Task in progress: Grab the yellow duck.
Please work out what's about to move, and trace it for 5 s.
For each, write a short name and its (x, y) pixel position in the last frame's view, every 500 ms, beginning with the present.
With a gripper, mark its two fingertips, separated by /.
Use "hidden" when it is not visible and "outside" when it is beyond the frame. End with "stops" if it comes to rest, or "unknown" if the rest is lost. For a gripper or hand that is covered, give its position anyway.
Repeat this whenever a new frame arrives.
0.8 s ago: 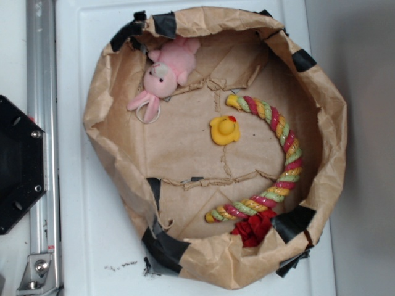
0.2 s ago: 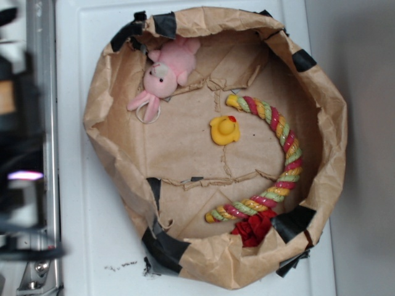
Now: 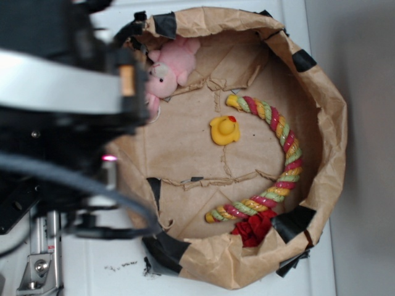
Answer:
yellow rubber duck: (225, 130) (225, 130) (225, 130) (225, 130) (228, 131) (232, 131) (236, 132) (238, 132) (239, 133) hidden hidden
black robot gripper: (128, 81)/(133, 117) (189, 87)/(224, 102) (209, 85)/(247, 98) (213, 83)/(249, 97) (212, 85)/(250, 97) (212, 87)/(250, 97) (211, 89)/(250, 97) (225, 97)/(263, 104) (228, 108)/(258, 113) (218, 114)/(237, 117) (221, 118)/(253, 122)

